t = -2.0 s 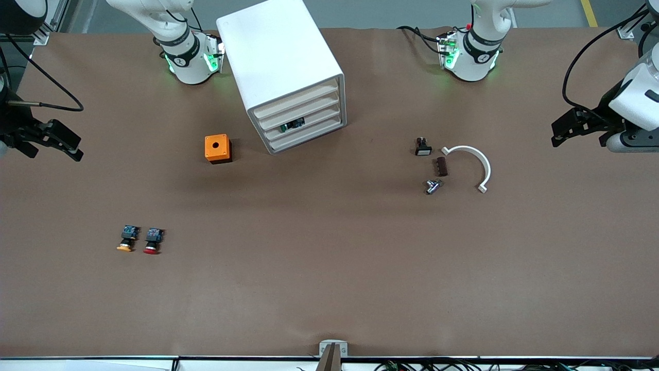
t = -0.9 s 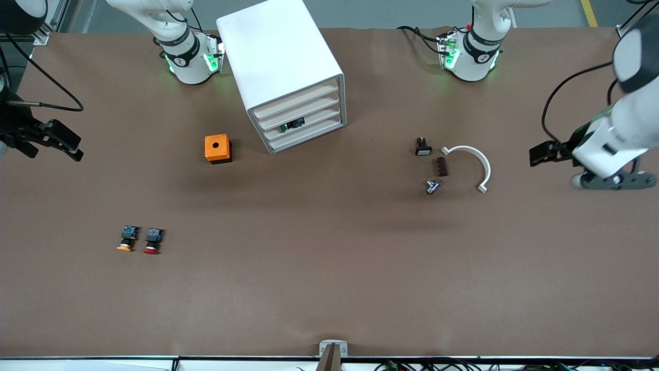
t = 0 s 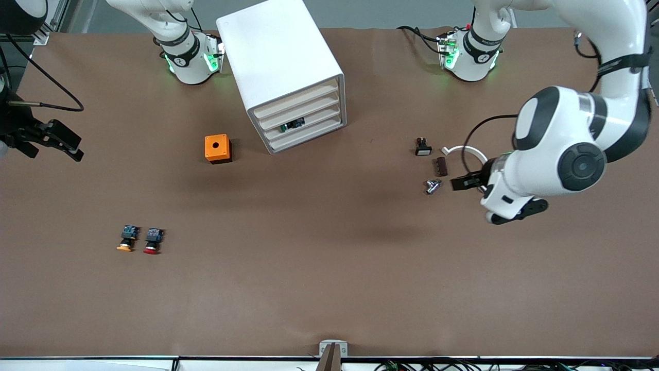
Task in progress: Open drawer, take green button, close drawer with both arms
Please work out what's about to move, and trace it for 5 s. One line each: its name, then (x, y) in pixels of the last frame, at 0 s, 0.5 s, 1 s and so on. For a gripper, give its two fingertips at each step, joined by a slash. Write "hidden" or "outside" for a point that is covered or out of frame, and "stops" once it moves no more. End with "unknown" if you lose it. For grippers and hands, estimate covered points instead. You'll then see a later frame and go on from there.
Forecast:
green push button: (292, 125) (292, 125) (292, 125) (292, 125) (292, 125) (292, 125) (292, 125) (292, 125) (293, 126) (297, 139) (301, 148)
white drawer: (292, 100) (292, 100) (292, 100) (292, 100) (292, 100) (292, 100) (292, 100) (292, 100) (292, 101) (297, 113) (301, 123)
robot's left gripper: (455, 182)/(487, 172) (412, 180)/(435, 157) (376, 175)/(386, 147) (350, 160)/(352, 137) (337, 136)/(337, 119) (331, 124)/(331, 110) (328, 112)/(328, 102) (328, 108)/(328, 106) (329, 109)/(329, 107) (334, 124)/(334, 122) (336, 142)/(336, 140)
robot's right gripper: (37, 154)/(79, 158) (38, 154)/(79, 158) (38, 154)/(79, 158) (38, 154)/(79, 158) (38, 154)/(79, 158) (38, 154)/(79, 158) (38, 154)/(79, 158) (39, 155)/(80, 158) (56, 161)/(96, 164) (83, 172)/(120, 177) (117, 181)/(152, 187)

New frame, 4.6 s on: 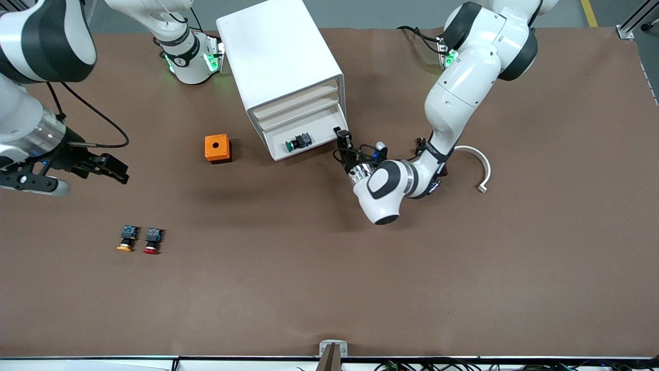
green push button: (299, 142) (302, 150) (306, 158) (307, 160) (307, 160) (307, 160) (307, 160) (307, 160) (302, 166) (256, 196) (197, 223)
white drawer: (299, 116) (302, 125) (306, 133) stops
robot's left gripper: (335, 130)/(335, 127) (336, 146)/(336, 143) (337, 153)/(337, 149) (335, 167)/(340, 148) (339, 178)/(355, 154) (351, 190)/(373, 170) (347, 212)/(371, 194) (355, 223)/(379, 205) (350, 221)/(375, 204) (338, 213)/(364, 199) (325, 204)/(351, 193)
robot's right gripper: (88, 174)/(124, 180) (124, 181)/(158, 188) (159, 168)/(188, 183) (228, 154)/(251, 175) (266, 150)/(285, 172) (298, 144)/(314, 164) (303, 145)/(319, 164) (308, 152)/(315, 160) (307, 157)/(314, 165) (260, 185)/(270, 191) (196, 213)/(208, 216)

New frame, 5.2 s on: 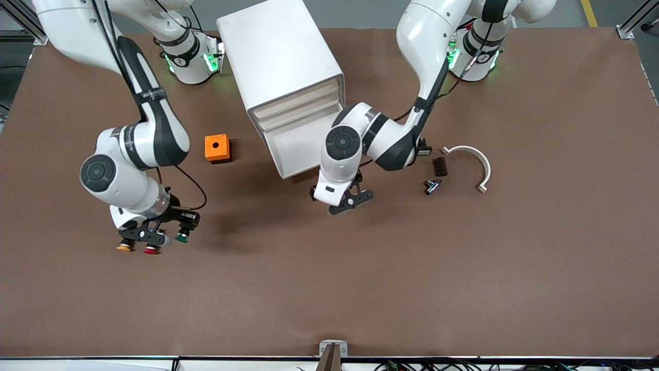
green push button: (184, 231) (176, 242) (178, 243) stops
white drawer: (307, 134) (307, 134) (304, 128) (302, 121) (299, 114) (295, 106) (294, 104) stops
robot's left gripper: (321, 197)/(347, 186) (312, 182)/(338, 173) (305, 172)/(331, 163) (302, 165)/(327, 156) (297, 155)/(321, 144) (291, 145)/(315, 134) (289, 139)/(311, 127) (288, 139)/(311, 127) (294, 160)/(318, 146) (335, 193)/(361, 177) (418, 186)/(450, 177)
robot's right gripper: (183, 220)/(195, 223) (172, 234)/(184, 235) (175, 238)/(187, 238) (170, 238)/(190, 239) (142, 246)/(170, 248) (108, 234)/(139, 235) (80, 199)/(115, 200) (56, 165)/(96, 166) (36, 153)/(78, 154) stops

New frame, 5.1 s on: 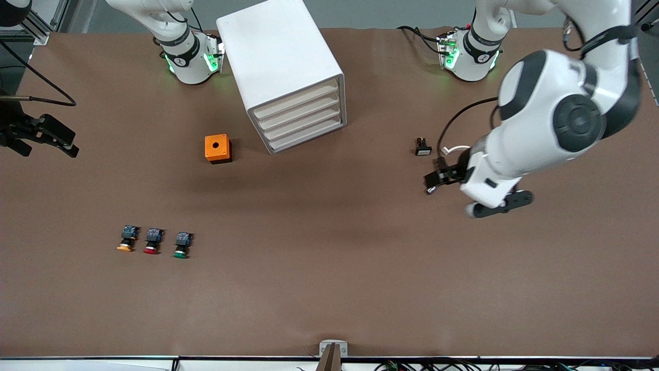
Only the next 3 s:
robot's left gripper: (428, 184)/(461, 175) (499, 168)/(537, 165) (535, 152)/(572, 153) (531, 156)/(570, 157) (548, 148)/(589, 150) (560, 142)/(603, 143) (557, 141)/(600, 143)
robot's right gripper: (31, 152)/(75, 154) (31, 153)/(75, 154) (30, 152)/(73, 154) (11, 151)/(56, 153) stops

